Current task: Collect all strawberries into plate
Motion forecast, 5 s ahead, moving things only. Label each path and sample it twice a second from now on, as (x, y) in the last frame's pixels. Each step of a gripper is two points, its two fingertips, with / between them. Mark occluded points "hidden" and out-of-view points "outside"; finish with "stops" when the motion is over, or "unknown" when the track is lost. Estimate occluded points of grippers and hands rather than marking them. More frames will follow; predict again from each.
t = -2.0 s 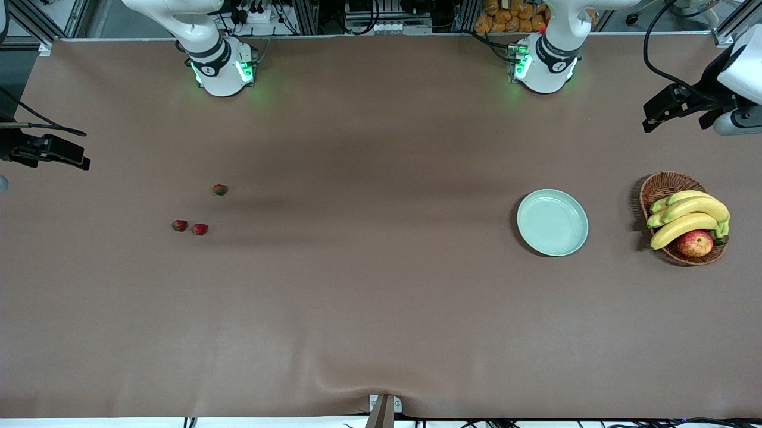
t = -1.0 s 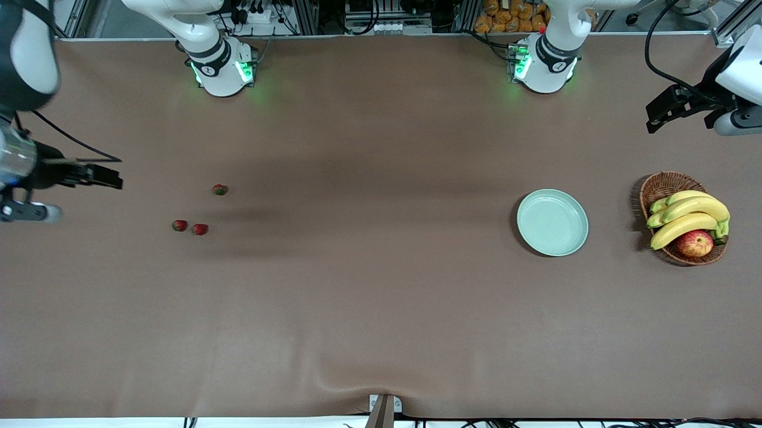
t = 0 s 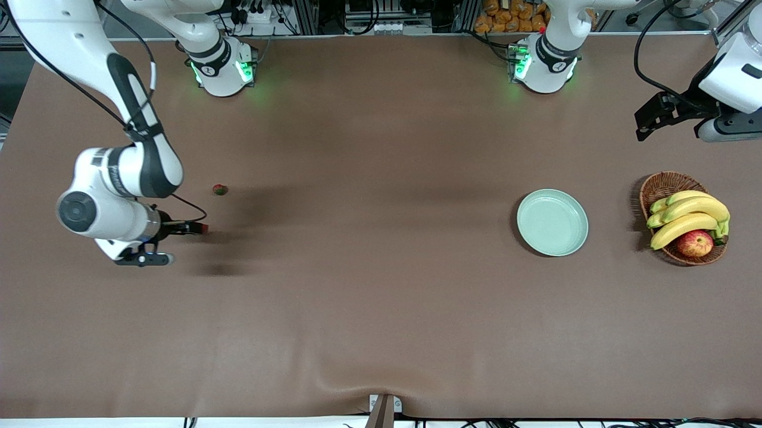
red strawberry: (200, 228) hidden hidden hidden hidden hidden (394, 211) (416, 209) (424, 213) stops
robot's left gripper: (640, 137)/(693, 134) (633, 143)/(685, 140) (628, 150)/(680, 148) (612, 159)/(663, 158) (599, 167)/(649, 167) (587, 174)/(635, 176) (571, 175)/(618, 177) (546, 176)/(591, 177) (514, 187)/(557, 186) (493, 199)/(532, 197) (439, 200)/(471, 189)
robot's right gripper: (165, 230)/(197, 230) (181, 228)/(211, 227) (190, 226)/(213, 226) (197, 226)/(208, 226) (240, 245)/(251, 245) (342, 229)/(352, 227) (393, 208)/(403, 207) (413, 207)/(423, 206) (413, 212)/(431, 212) (392, 231)/(418, 233) (318, 233)/(345, 238)

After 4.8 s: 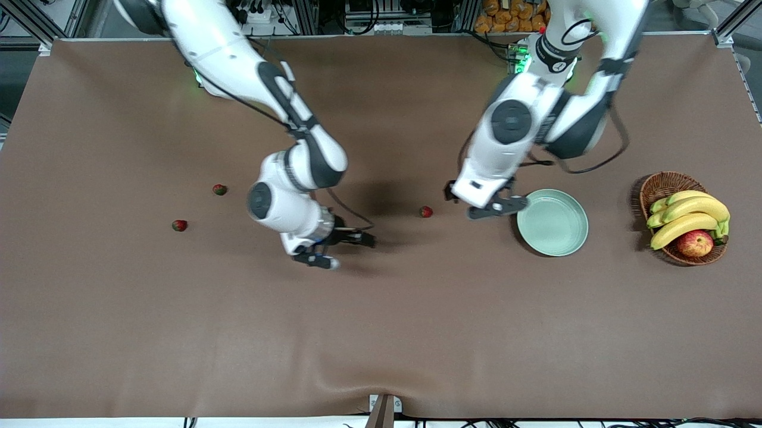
red strawberry: (219, 189) hidden hidden (219, 189) (219, 189) (219, 189) (219, 189) (221, 205) (268, 218) (343, 226) (394, 231)
robot's left gripper: (455, 200)/(490, 193) (427, 209)/(453, 191) (420, 219)/(438, 196) (421, 220)/(435, 198) (422, 220)/(431, 206) (422, 222)/(428, 213) (461, 231)/(470, 222) (509, 234)/(521, 229) (548, 236)/(561, 233) (544, 234)/(557, 232) (540, 238)/(573, 233)
robot's right gripper: (346, 239)/(372, 244) (257, 218)/(287, 222) (209, 204)/(241, 208) (196, 197)/(226, 199) (201, 190)/(229, 192) (208, 190)/(228, 191) (214, 190)/(225, 191) (213, 203)/(223, 203) (257, 221)/(267, 222) (337, 228)/(345, 229) (400, 227)/(408, 232)

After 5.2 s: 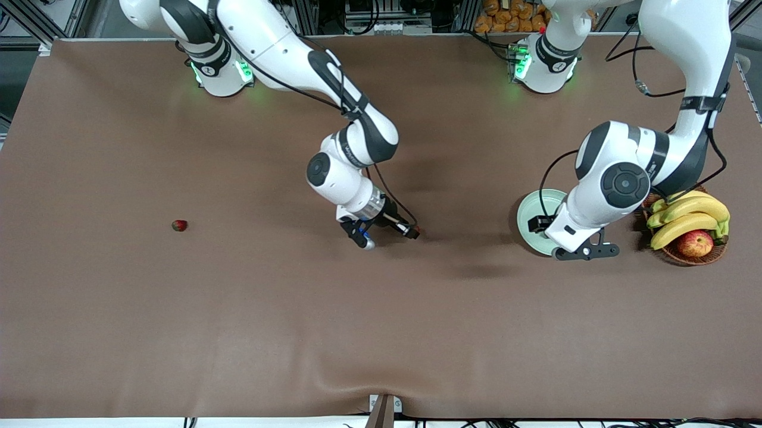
red strawberry: (180, 225) (180, 225) (180, 225) (180, 225) (180, 225) (180, 225) (180, 225) (180, 225) (180, 225) (181, 226) (196, 237)
robot's left gripper: (538, 231)/(574, 227) (524, 227)/(560, 224) (520, 228)/(555, 225) (475, 231)/(510, 228) (410, 229)/(443, 228) (394, 230)/(426, 232) (409, 229)/(436, 233) (417, 229)/(435, 231) (421, 230)/(431, 231) (445, 240)/(456, 242) (527, 235)/(539, 237)
robot's right gripper: (410, 229)/(417, 235) (416, 220)/(429, 233) (392, 239)/(407, 256) (291, 257)/(319, 271) (198, 264)/(229, 270) (154, 250)/(184, 251) (147, 230)/(176, 232) (156, 222)/(183, 224) (165, 224)/(185, 225) (174, 227)/(185, 227) (188, 239)/(198, 239)

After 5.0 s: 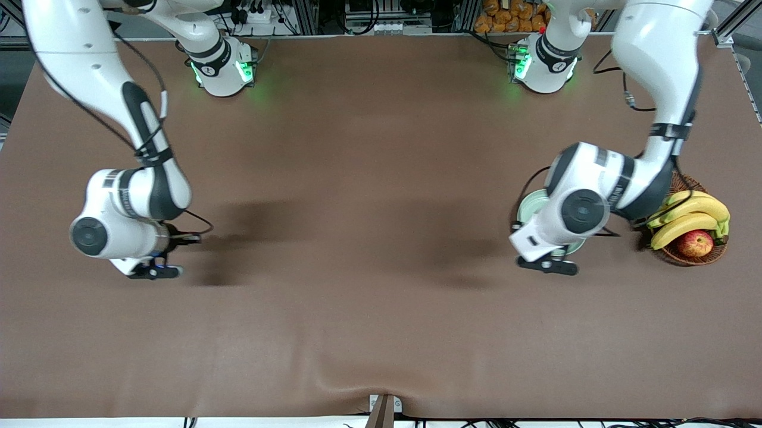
red strawberry: hidden hidden hidden (531, 203) (531, 214) (531, 225) (531, 234) stops
red strawberry: (194, 237) (312, 233) (384, 234) (409, 233) (416, 240) (422, 248) (427, 254) hidden hidden hidden hidden
robot's left gripper: (526, 235)/(538, 237) (549, 222)/(560, 224) (549, 211)/(560, 213) (540, 208)/(567, 212) (508, 215)/(542, 216) (480, 218)/(514, 216) (431, 230)/(464, 231) (412, 241)/(443, 241) (419, 249)/(442, 249) (419, 254)/(439, 254) (422, 256)/(433, 256)
robot's right gripper: (187, 239)/(197, 238) (306, 232)/(315, 234) (380, 234)/(387, 237) (406, 233)/(412, 236) (403, 232)/(416, 239) (381, 249)/(395, 259) (287, 248)/(310, 255) (171, 243)/(206, 251) (102, 212)/(141, 219) (67, 197)/(109, 202) (46, 193)/(92, 196)

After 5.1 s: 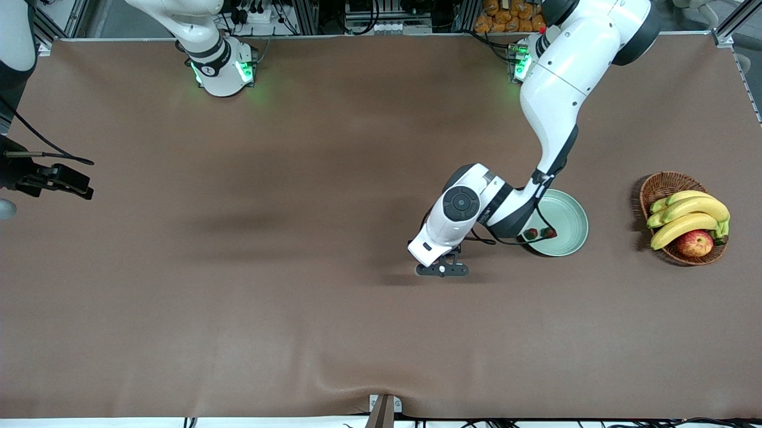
robot's left gripper: (422, 258)/(433, 258) (478, 258)/(490, 257) (533, 216)/(545, 216) (532, 213)/(551, 212) (549, 220)/(589, 214) (583, 202)/(628, 192) (600, 184)/(650, 175) (650, 154)/(702, 152) (663, 133)/(716, 132) stops
robot's right gripper: (43, 193)/(90, 195) (31, 191)/(82, 193) (50, 184)/(95, 185) (45, 176)/(90, 178) (39, 172)/(86, 175) (45, 167)/(91, 169) (56, 167)/(101, 168) stops

